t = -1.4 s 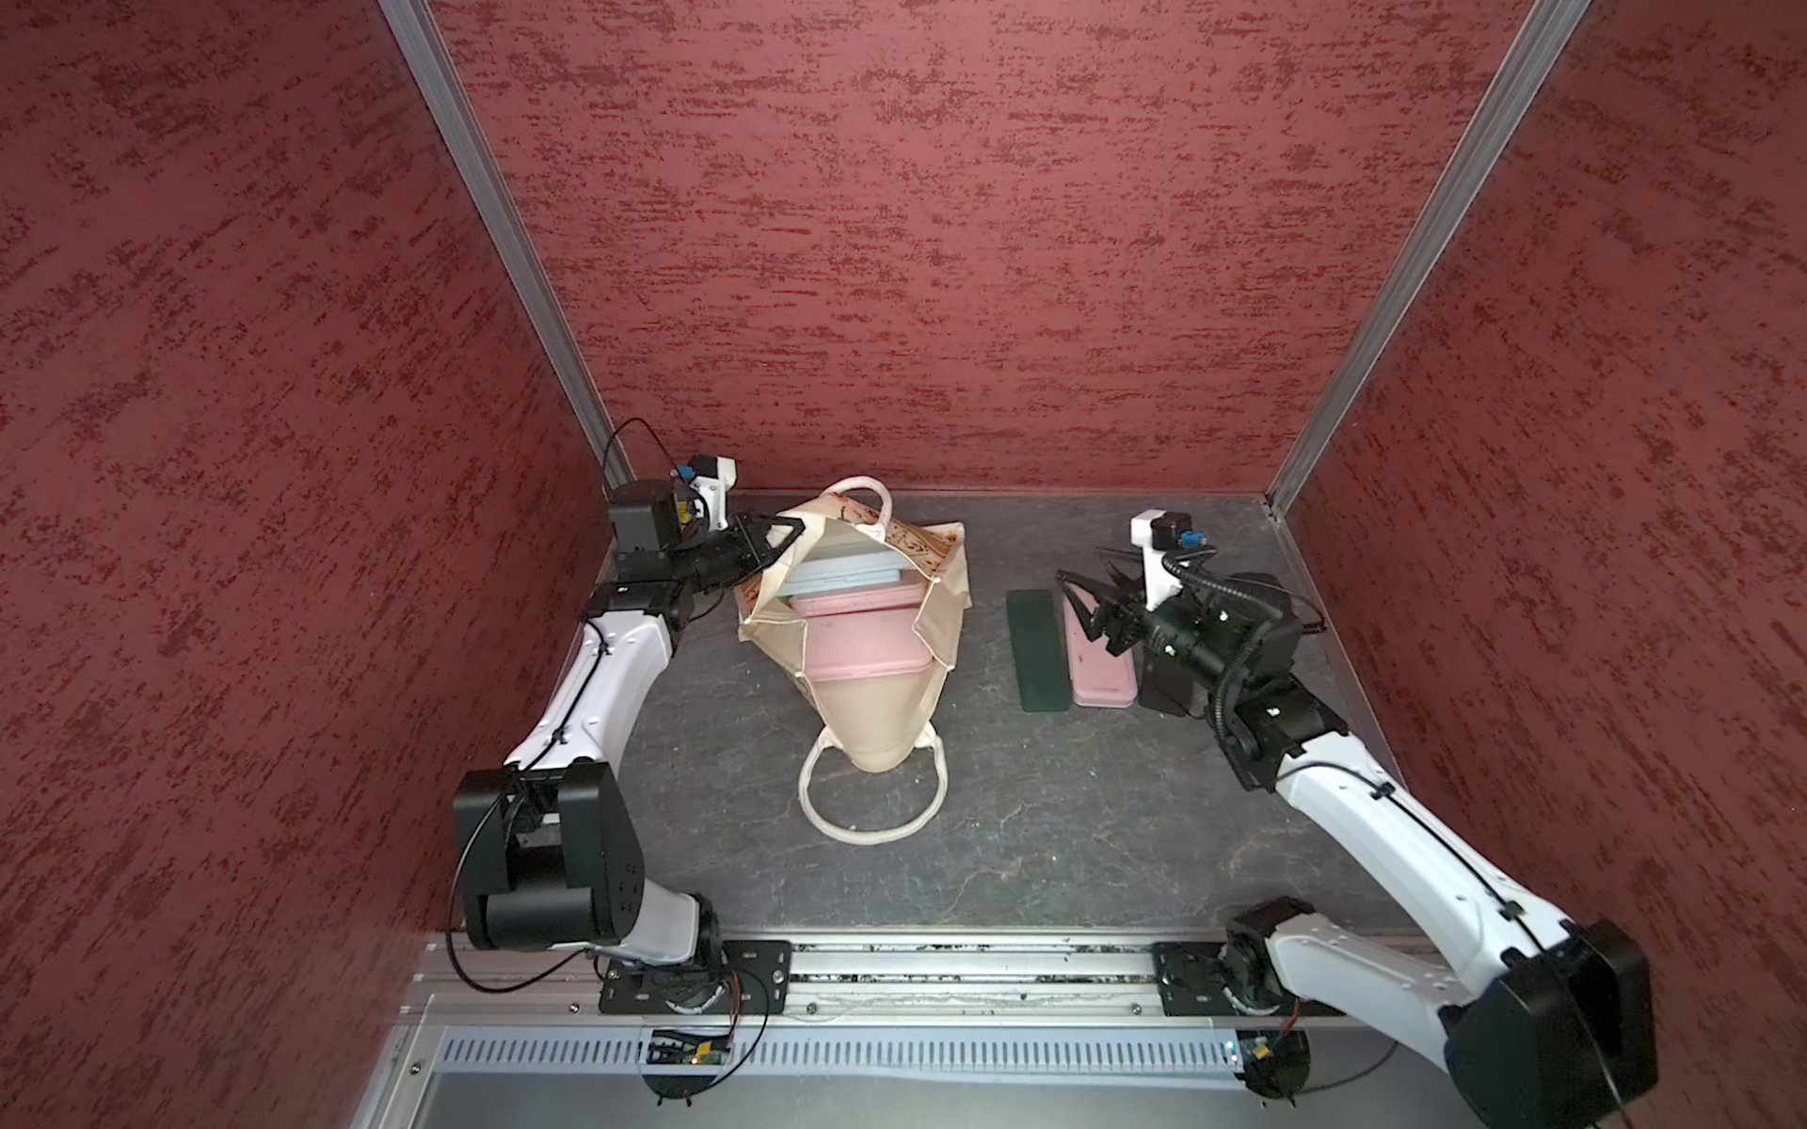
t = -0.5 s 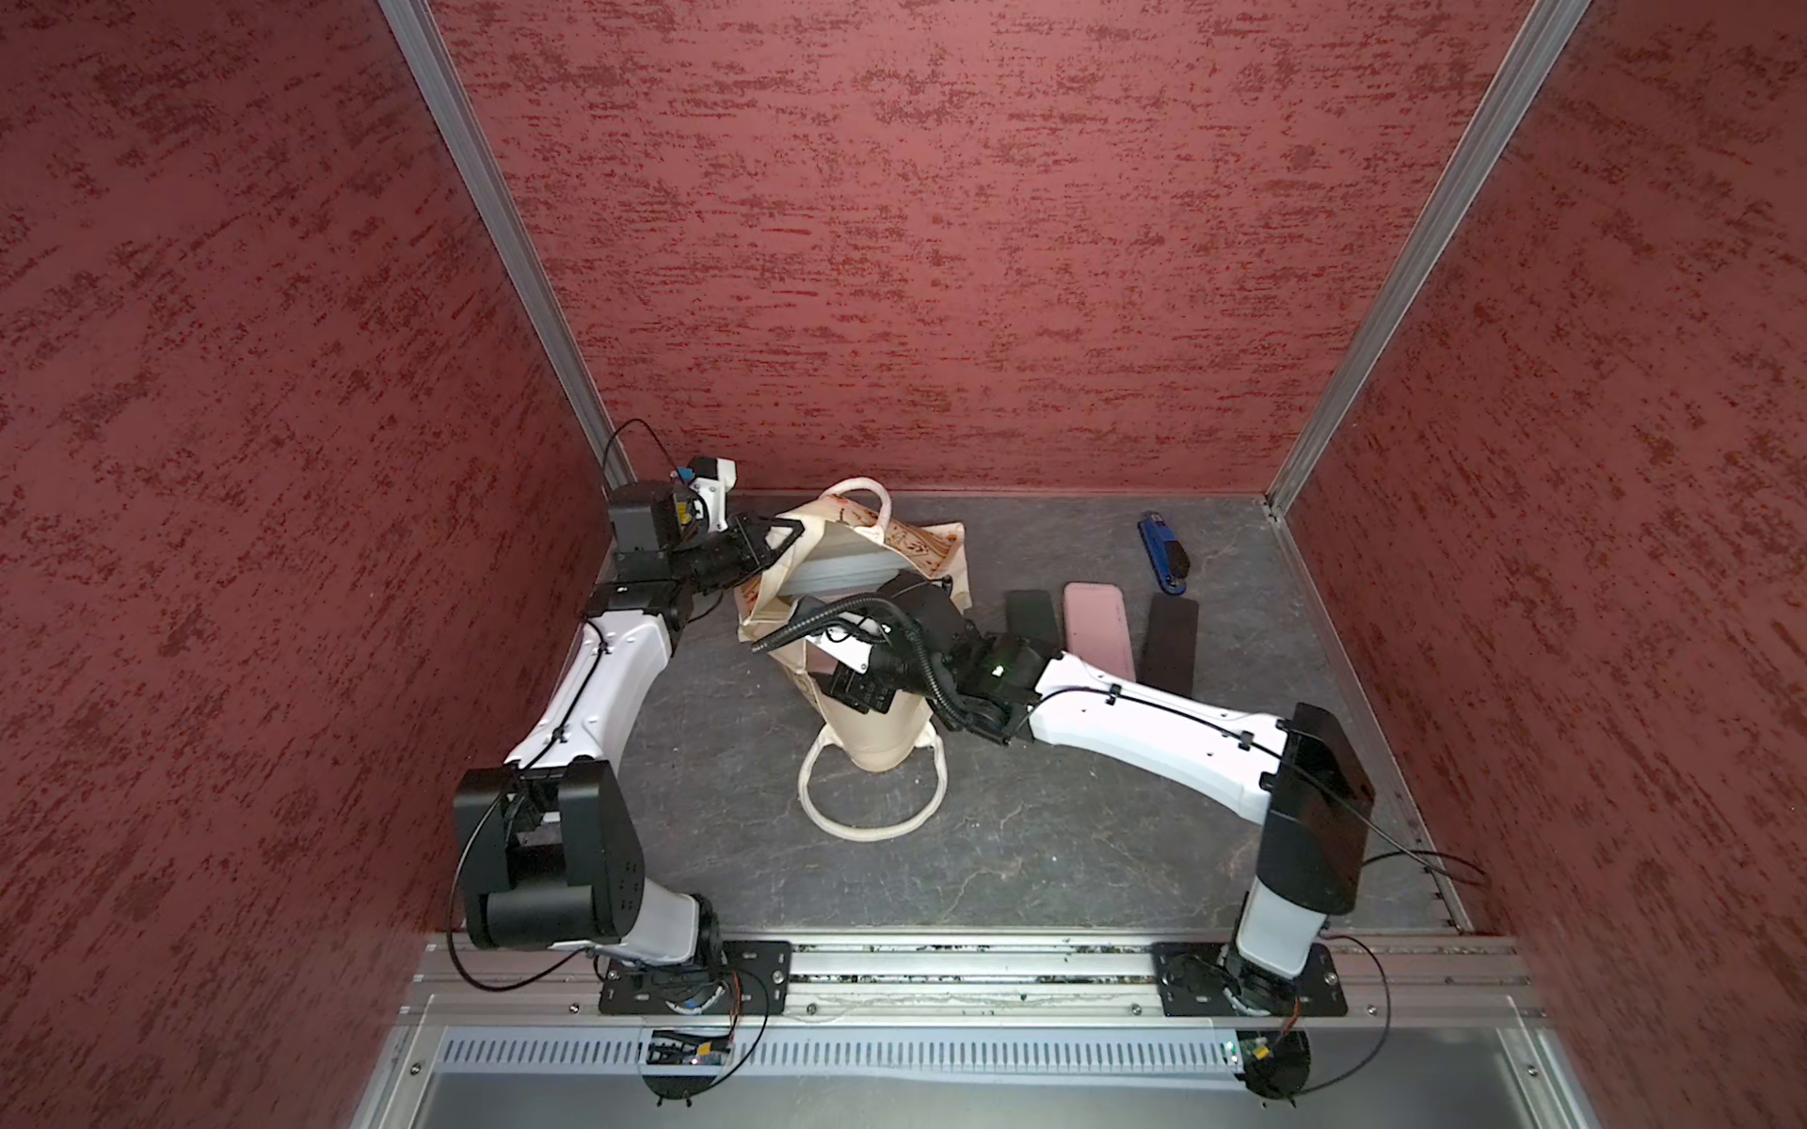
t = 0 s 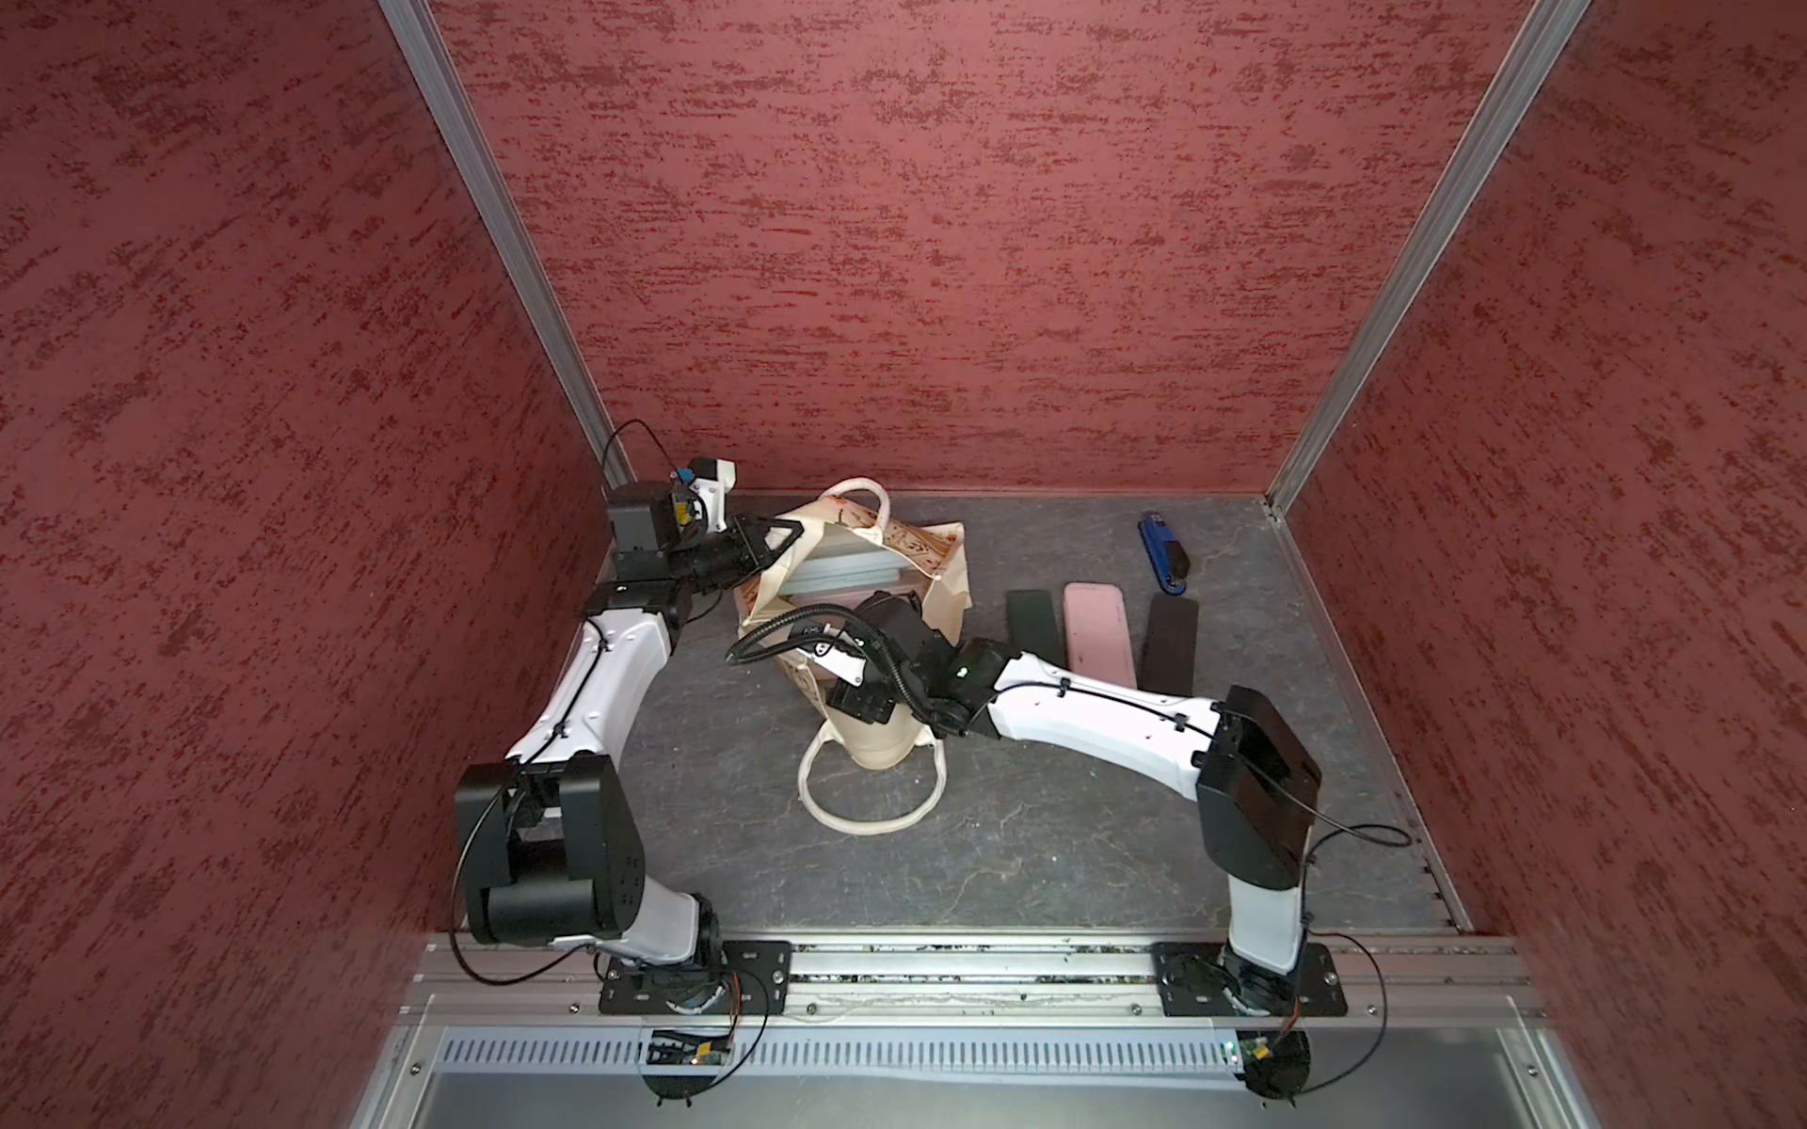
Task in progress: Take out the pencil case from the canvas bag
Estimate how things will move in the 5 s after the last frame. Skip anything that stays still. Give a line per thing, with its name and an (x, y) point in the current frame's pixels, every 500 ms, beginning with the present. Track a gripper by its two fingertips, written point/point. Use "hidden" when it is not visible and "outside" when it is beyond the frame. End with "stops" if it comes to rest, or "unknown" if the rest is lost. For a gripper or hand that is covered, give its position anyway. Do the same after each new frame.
robot's right gripper: (829, 688)/(849, 641) (845, 690)/(863, 641) (865, 691)/(881, 642) (873, 687)/(891, 637) (871, 687)/(891, 636) (873, 669)/(896, 621) (872, 657)/(895, 616) (865, 638)/(890, 600) (860, 632)/(885, 593) (855, 645)/(874, 607) (861, 635)/(871, 614)

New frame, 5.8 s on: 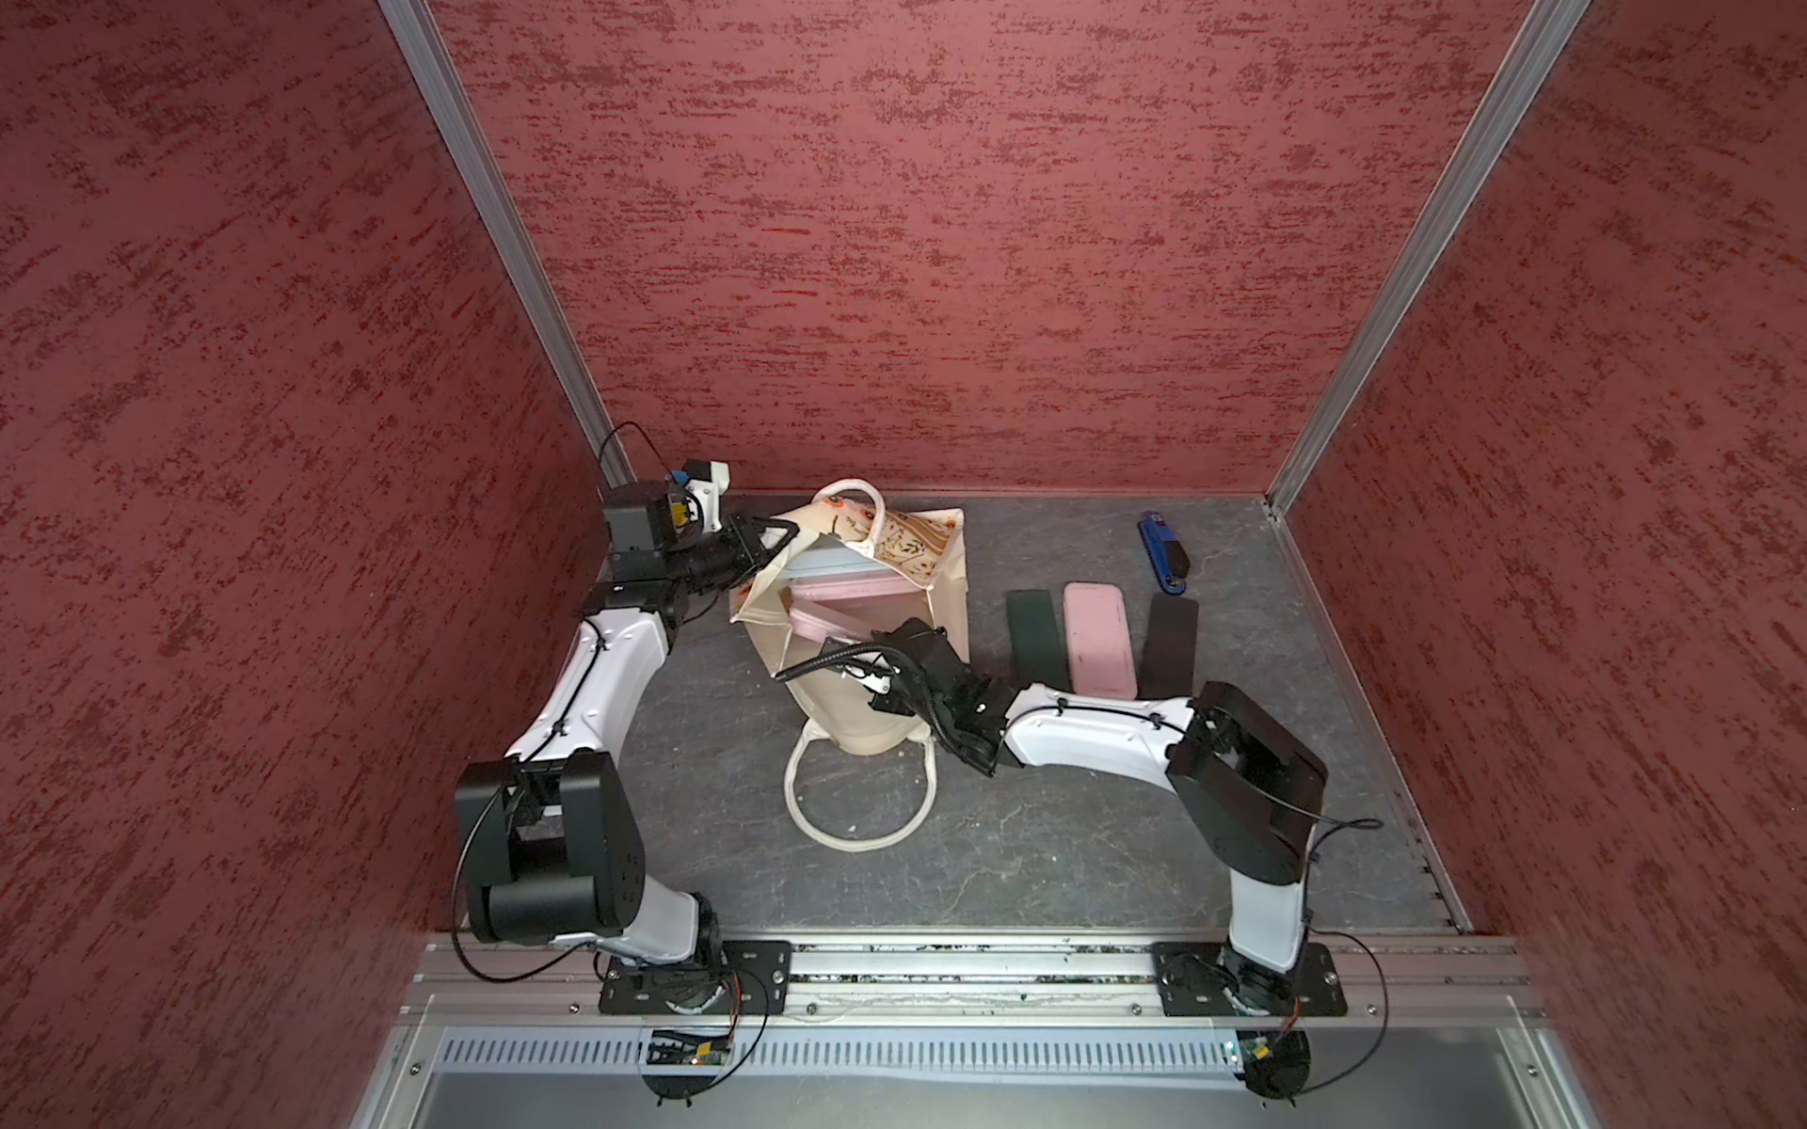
pink pencil case: (850, 624) (850, 624) (851, 618) (852, 597) (850, 566) (862, 531) (931, 476) (994, 471) (1031, 509) (1062, 536) (1042, 546)
robot's right gripper: (869, 653)/(876, 635) (878, 657)/(887, 638) (883, 651)/(894, 632) (880, 633)/(893, 613) (881, 613)/(896, 593) (873, 571)/(890, 551) (925, 508)/(944, 494) (997, 483)/(1014, 481) (1029, 538)/(1045, 540) (1055, 540)/(1069, 545) (1037, 546)/(1044, 558)

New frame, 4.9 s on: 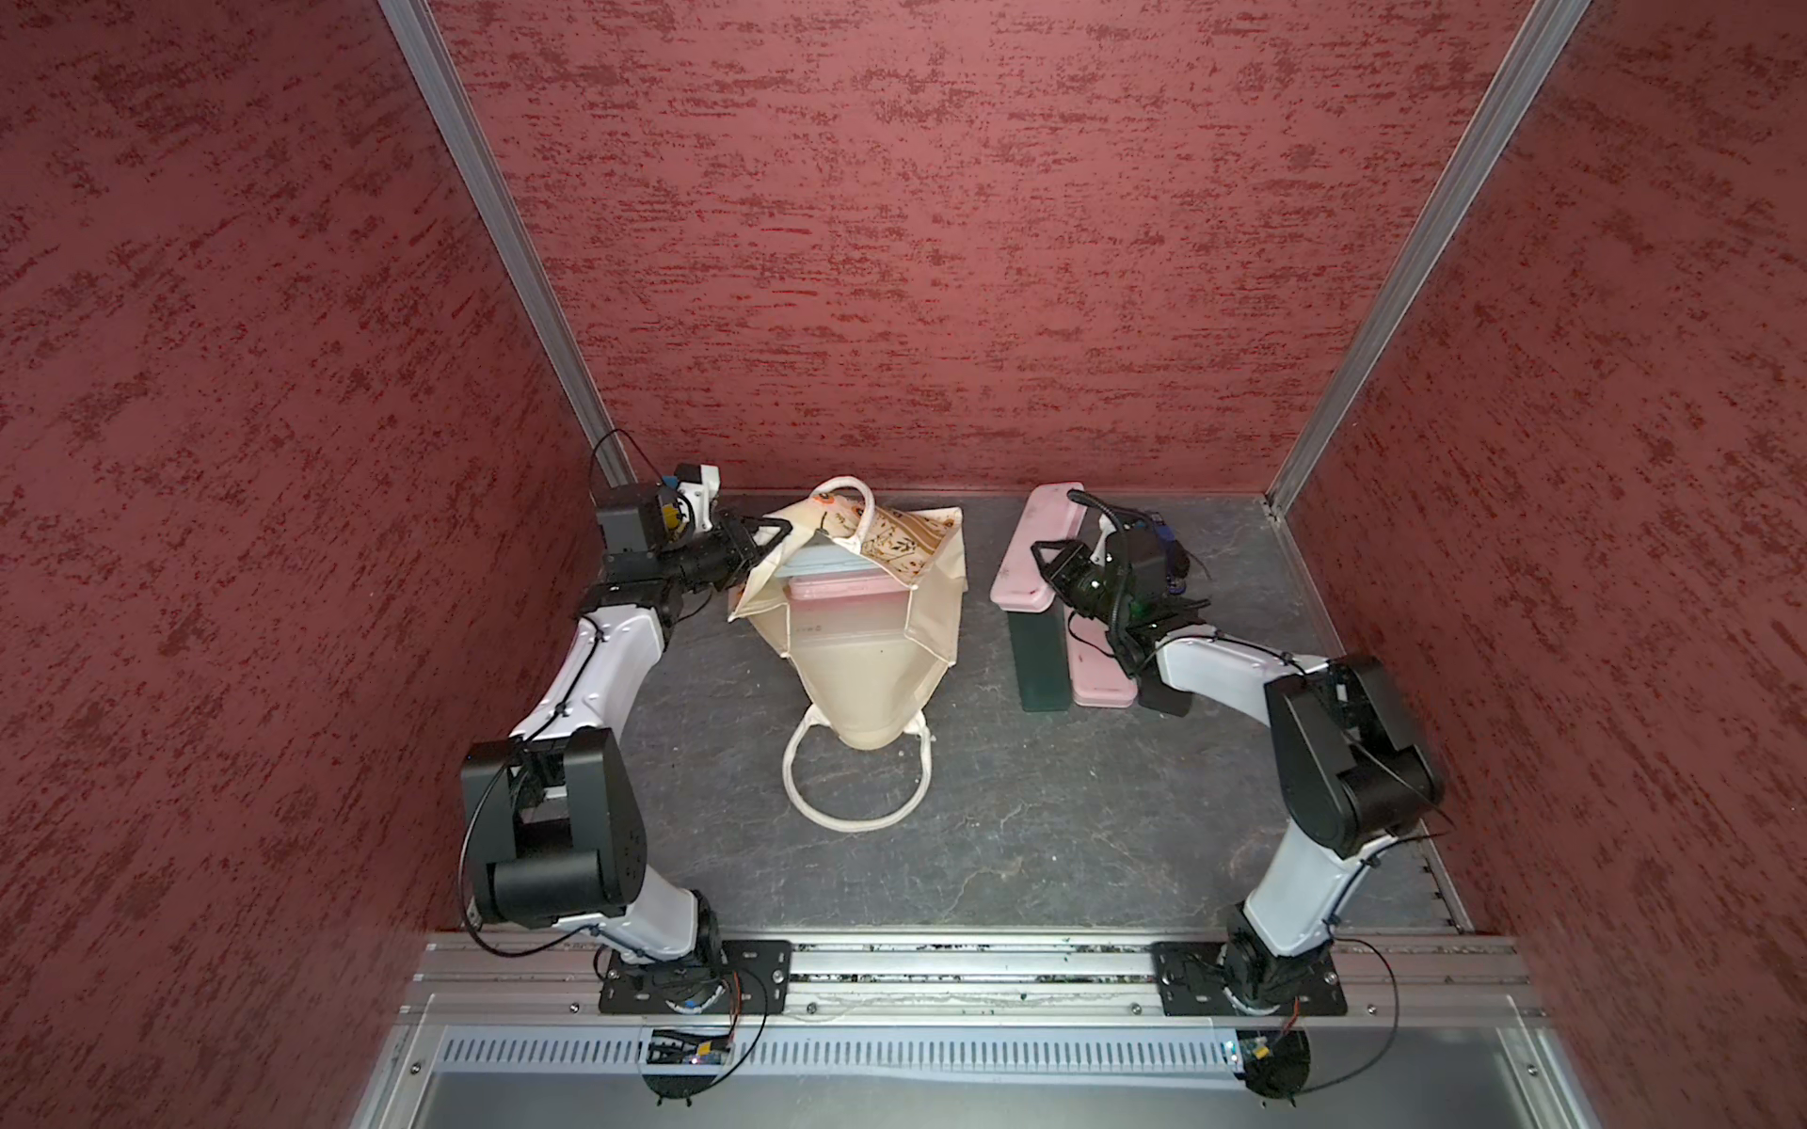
robot's left gripper: (787, 528)/(789, 526) (787, 527)/(788, 526) (787, 527)/(788, 525) (787, 527)/(788, 525) (787, 527)/(788, 525) (786, 527)/(788, 525) (786, 527)/(788, 525) (786, 526)/(788, 525) (798, 530)/(799, 528) (811, 540)/(813, 539) (816, 565)/(819, 564)
robot's right gripper: (1037, 544)/(1045, 554) (1057, 534)/(1060, 548) (1069, 526)/(1069, 541) (1075, 531)/(1076, 547) (1078, 538)/(1080, 561) (1089, 545)/(1091, 577) (1094, 531)/(1097, 565) (1014, 494)/(1033, 516) (897, 514)/(929, 506) (844, 652)/(867, 614) (858, 709)/(867, 675)

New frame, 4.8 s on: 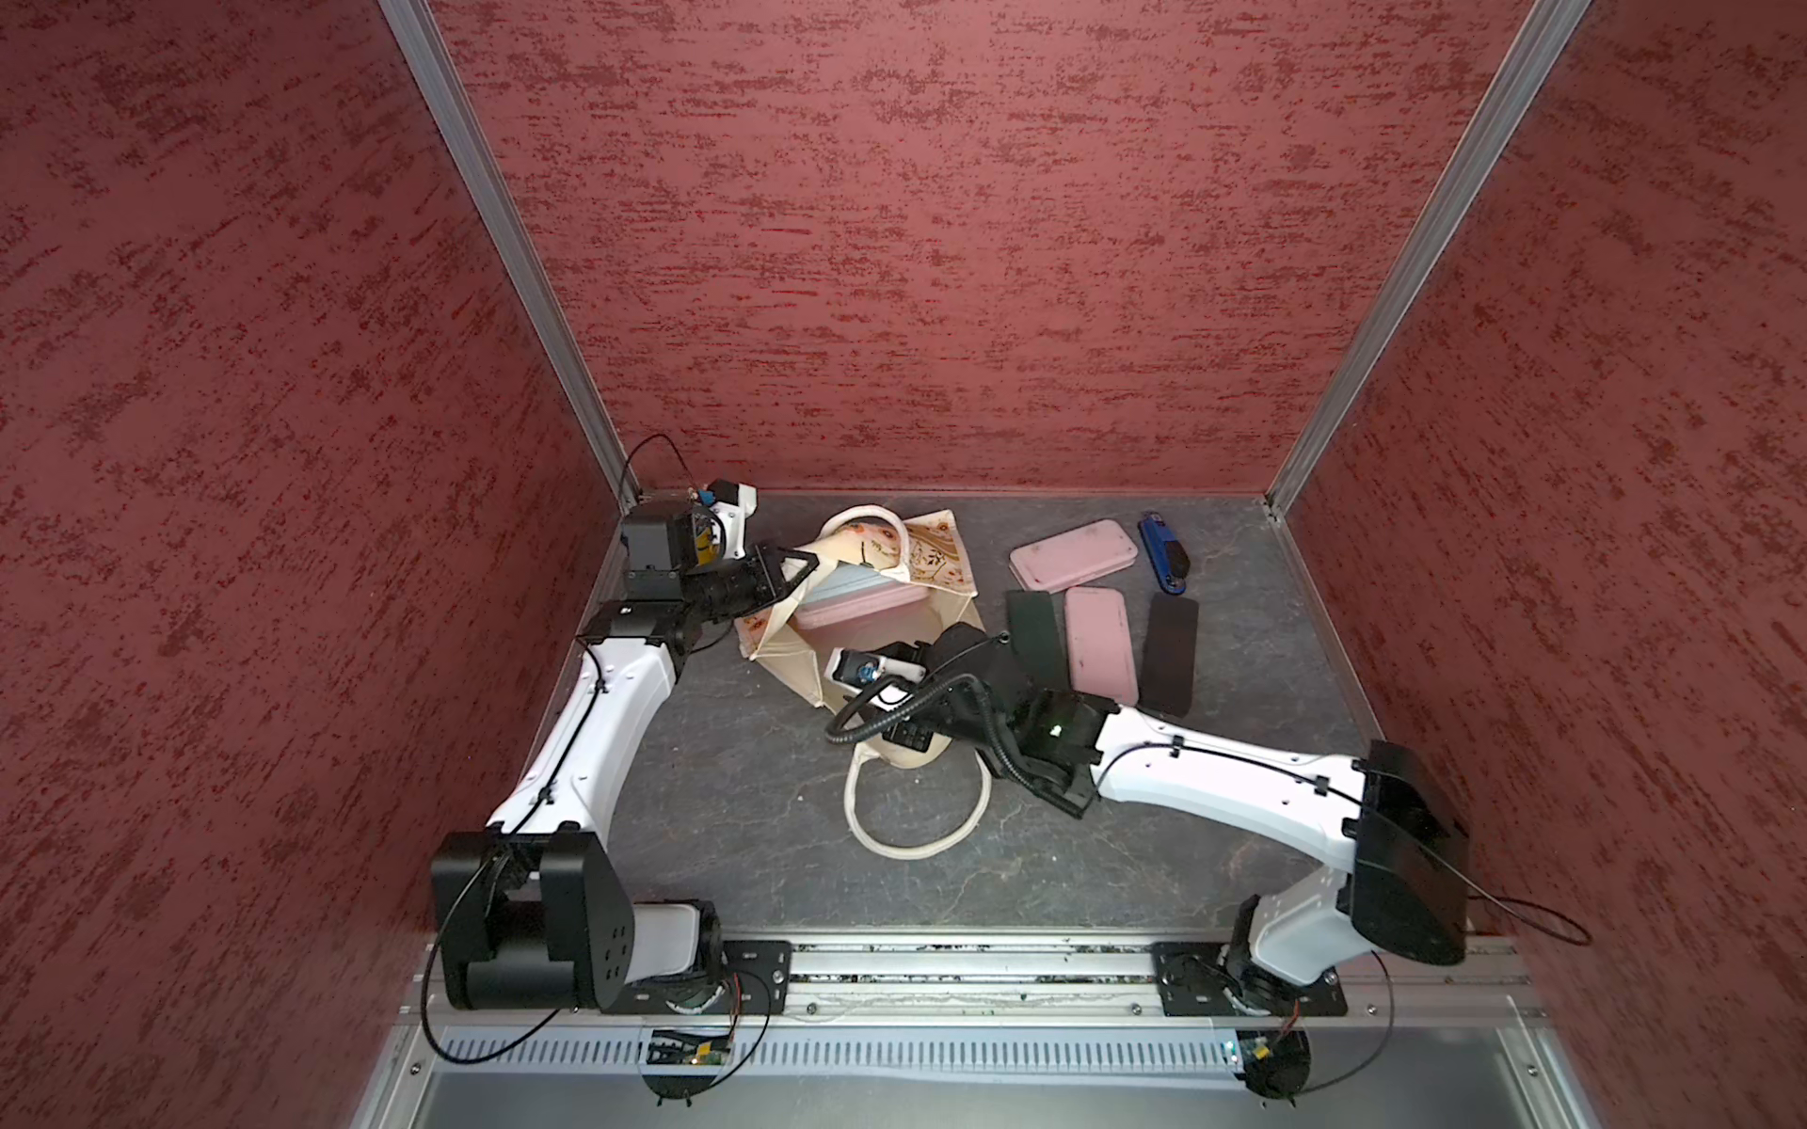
robot's right gripper: (849, 697)/(862, 659) (869, 703)/(875, 675) (874, 701)/(880, 678) (874, 688)/(886, 664) (885, 671)/(901, 647) (858, 667)/(876, 640) (852, 674)/(873, 642) (854, 664)/(874, 630) (858, 665)/(877, 631) (861, 660)/(878, 625) (864, 652)/(877, 620)

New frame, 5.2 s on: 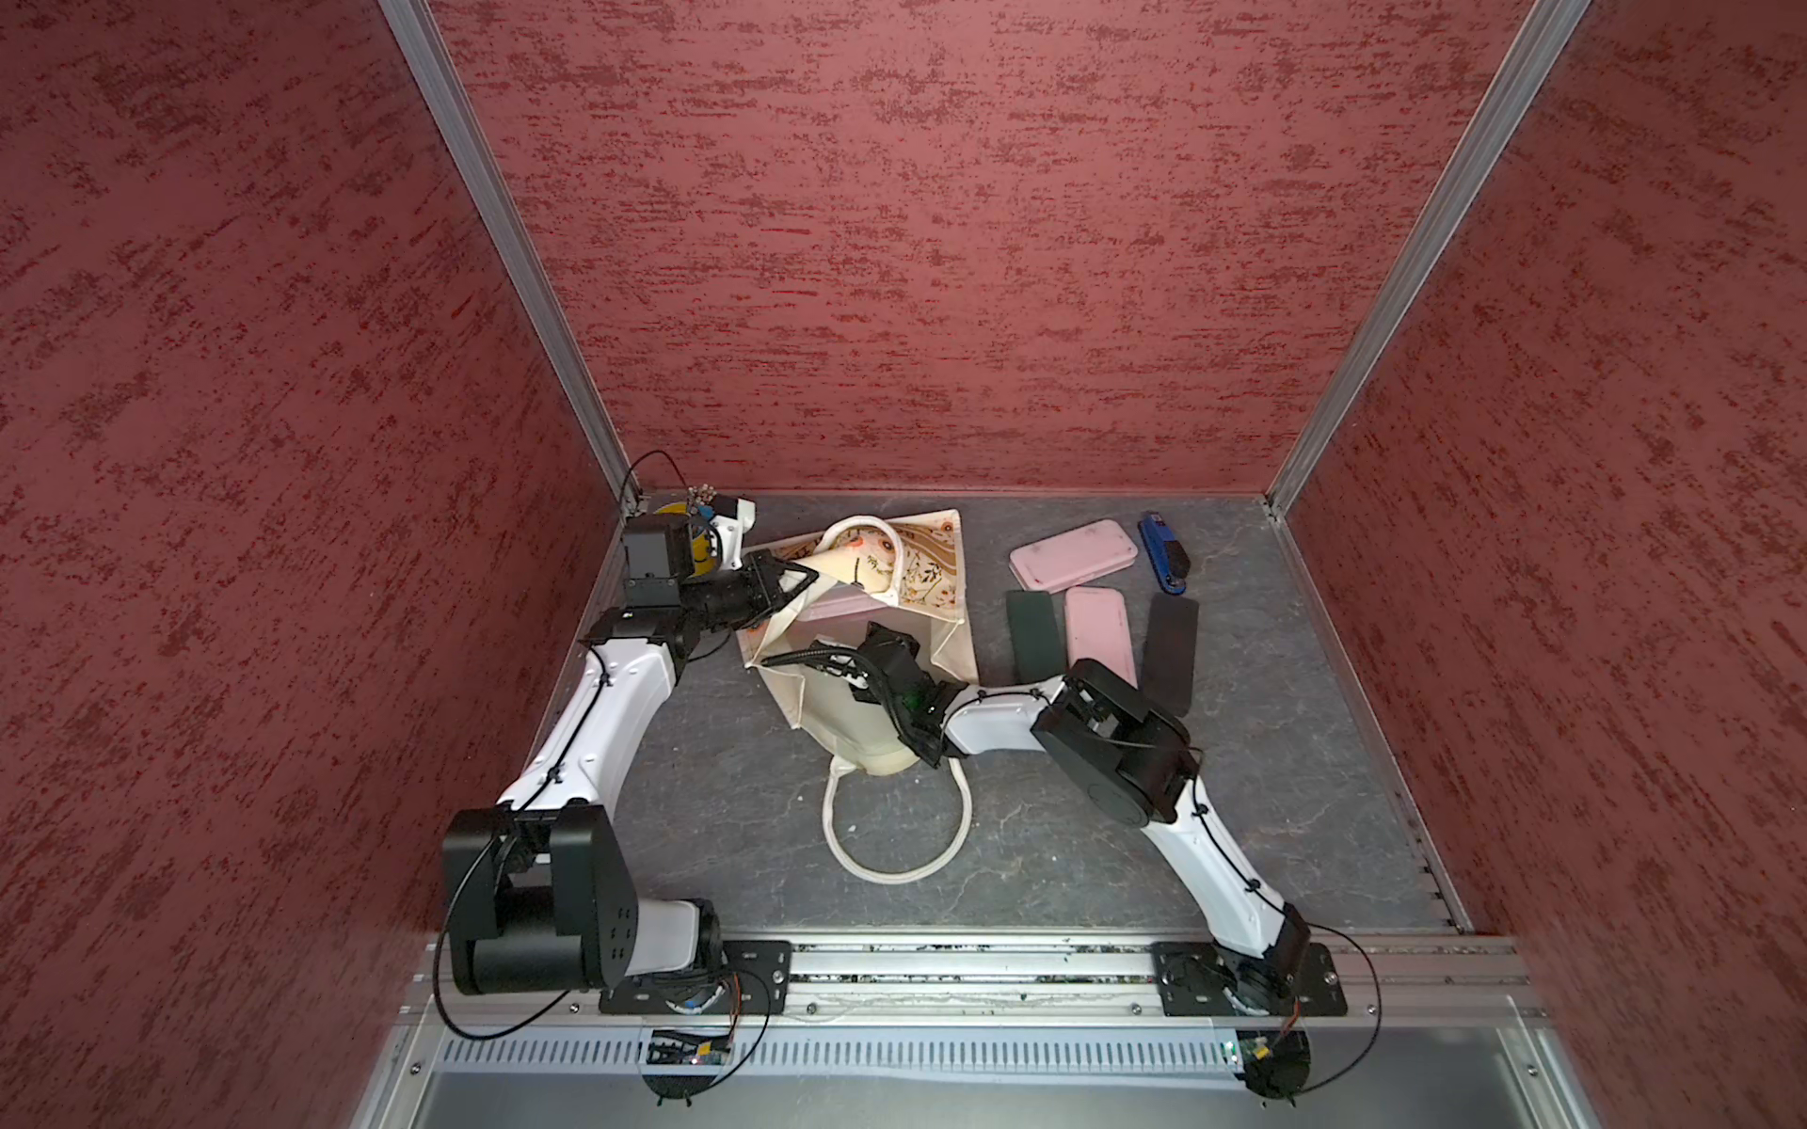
translucent grey pencil case: hidden hidden hidden hidden hidden hidden hidden hidden (851, 676) (859, 677) (907, 642)
robot's right gripper: (866, 651)/(876, 623) (866, 647)/(872, 628) (866, 659)/(870, 643) (855, 671)/(859, 653) (851, 673)/(857, 649) (856, 669)/(863, 645) (850, 651)/(855, 634) (860, 670)/(865, 658) (870, 699)/(875, 687) (894, 696)/(901, 684) (926, 668)/(936, 657)

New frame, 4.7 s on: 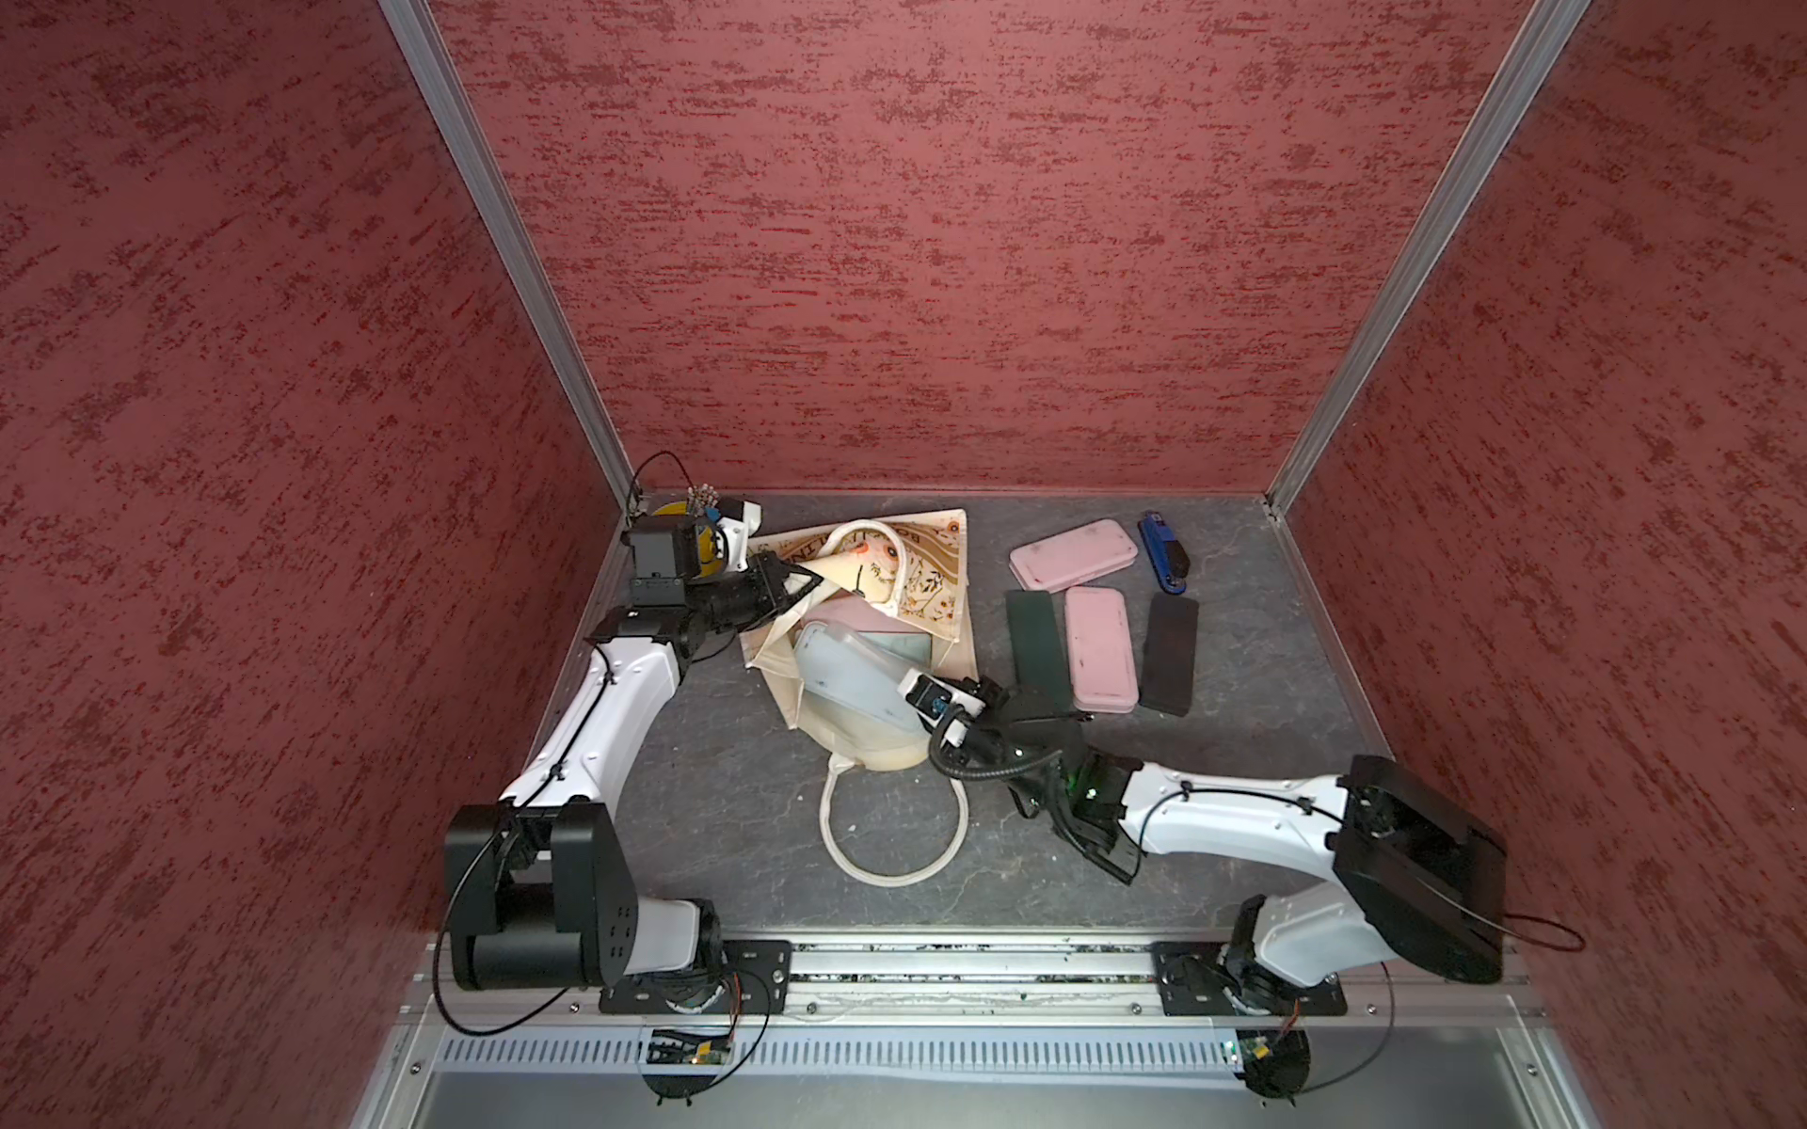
translucent grey pencil case: (864, 672) (929, 627) (1011, 598) (1067, 641) (1113, 710) (1140, 723) (1158, 729) (1158, 723) (1158, 717) (1165, 724) (1176, 743)
robot's right gripper: (904, 690)/(912, 678) (945, 661)/(956, 650) (1015, 618)/(1029, 613) (1067, 628)/(1079, 627) (1121, 712)/(1130, 717) (1156, 738)/(1160, 749) (1168, 725)/(1168, 736) (1165, 719)/(1163, 729) (1165, 722)/(1163, 733) (1164, 732)/(1164, 745) (1176, 753)/(1176, 765)

